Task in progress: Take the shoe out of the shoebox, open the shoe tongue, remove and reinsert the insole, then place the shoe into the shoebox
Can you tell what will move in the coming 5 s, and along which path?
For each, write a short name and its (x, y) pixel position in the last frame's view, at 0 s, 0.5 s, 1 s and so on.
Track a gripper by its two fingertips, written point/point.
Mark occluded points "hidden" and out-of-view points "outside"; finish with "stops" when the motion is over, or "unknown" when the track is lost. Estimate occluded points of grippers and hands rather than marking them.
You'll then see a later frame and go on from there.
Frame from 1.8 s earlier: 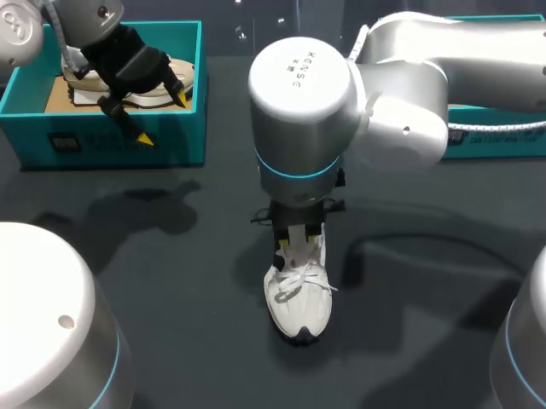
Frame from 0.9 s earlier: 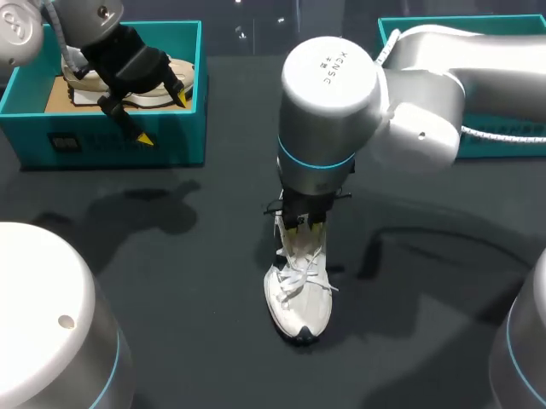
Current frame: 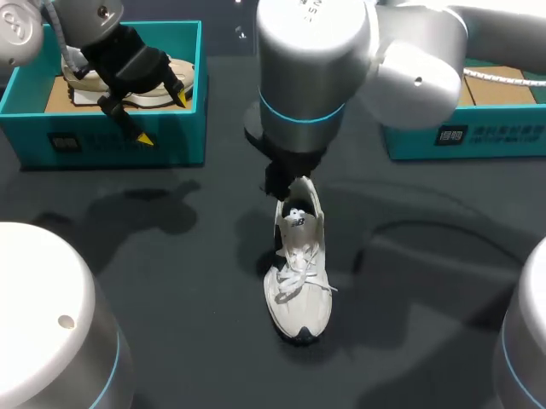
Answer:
white sneaker: (299, 267) (299, 267) (299, 267) (299, 267) (299, 267) (299, 267) (299, 267) (299, 264) (308, 251) (318, 235) (330, 214)
robot's right gripper: (284, 198)/(301, 181) (286, 211)/(303, 168) (288, 194)/(293, 149) (293, 196)/(295, 154) (296, 203)/(298, 164) (296, 206)/(297, 177) (295, 210)/(296, 187) (296, 205)/(296, 193) (296, 203)/(296, 196) (313, 162)/(312, 154) (325, 152)/(324, 144)

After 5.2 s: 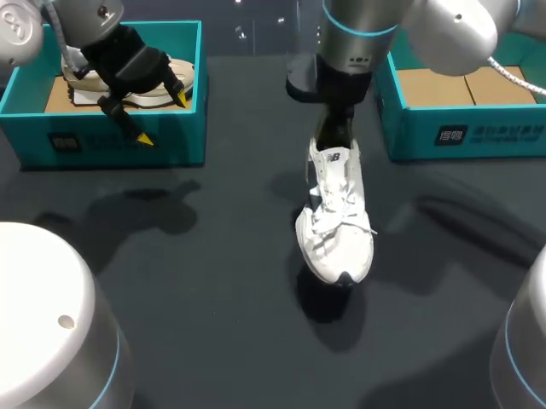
white sneaker: (335, 206) (434, 118) (449, 108) (480, 75) (512, 41) (540, 17) (544, 18) (541, 23) (524, 22) (514, 22) (509, 25)
robot's right gripper: (329, 135)/(329, 127) (408, 56)/(406, 48) (419, 49)/(417, 41) (456, 16)/(453, 9) outside outside outside outside outside outside outside

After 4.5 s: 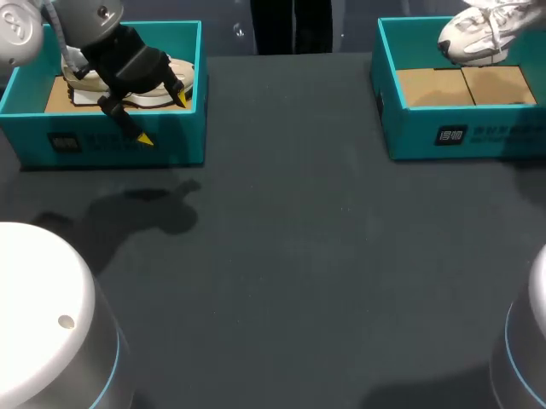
white sneaker: (514, 22) (509, 25) (503, 28) (496, 32) (488, 46) (484, 58) (485, 64) (483, 78) (479, 95) (475, 105) (473, 108)
robot's right gripper: outside outside outside outside outside outside outside outside (544, 88)/outside (537, 99)/(544, 97) (532, 107)/(540, 106)

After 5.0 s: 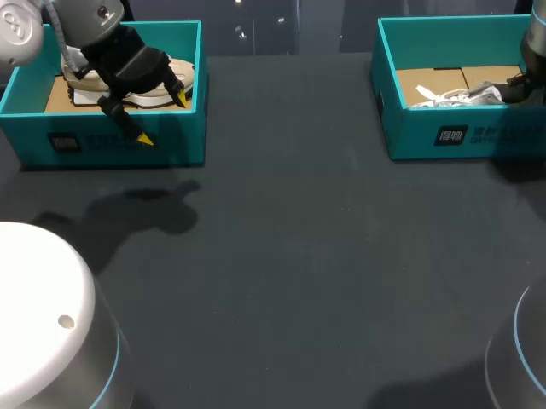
robot's left gripper: (179, 109)/(151, 143) (179, 109)/(151, 143) (179, 109)/(151, 143) (179, 109)/(151, 143) (179, 109)/(151, 143) (179, 109)/(151, 143) (179, 109)/(151, 143) (140, 79)/(102, 104) (140, 73)/(101, 96) (110, 64)/(66, 74) (109, 52)/(66, 60)
robot's right gripper: (532, 107)/(540, 106) (530, 112)/(538, 110) (524, 114)/(543, 111) (514, 105)/outside (516, 75)/outside (531, 66)/outside (535, 64)/outside stops

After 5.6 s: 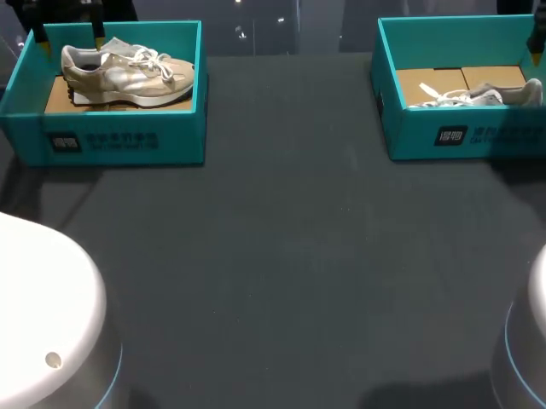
beige sneaker: (126, 76) (126, 76) (126, 76) (126, 76) (126, 76) (126, 76) (127, 76) (127, 74) (117, 58) (106, 37) (95, 15)
robot's left gripper: (95, 49)/(52, 53) (83, 46)/(42, 49) (83, 53)/(43, 55) (83, 63)/(47, 64) (84, 70)/(54, 71) (80, 75)/(57, 75) (79, 76)/(62, 76) (71, 79)/(63, 79) (58, 71)/(52, 72) (47, 49)/(40, 49) (24, 20)/(17, 20)

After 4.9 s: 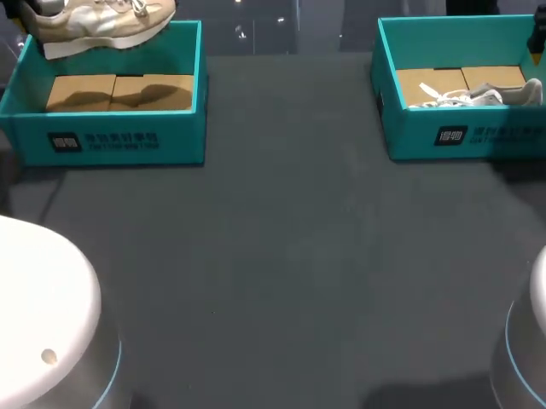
beige sneaker: (97, 19) (84, 0) (114, 18) (137, 51) (157, 94) (199, 162) (247, 197) (268, 208) (295, 225) (307, 232) (317, 245)
robot's left gripper: (31, 28)/(24, 28) outside outside (51, 55)/(41, 52) (70, 89)/(60, 86) (105, 140)/(96, 137) (161, 180)/(151, 177) (175, 185)/(166, 182) (215, 207)/(207, 205) (226, 212)/(218, 210) (238, 230)/(230, 228)

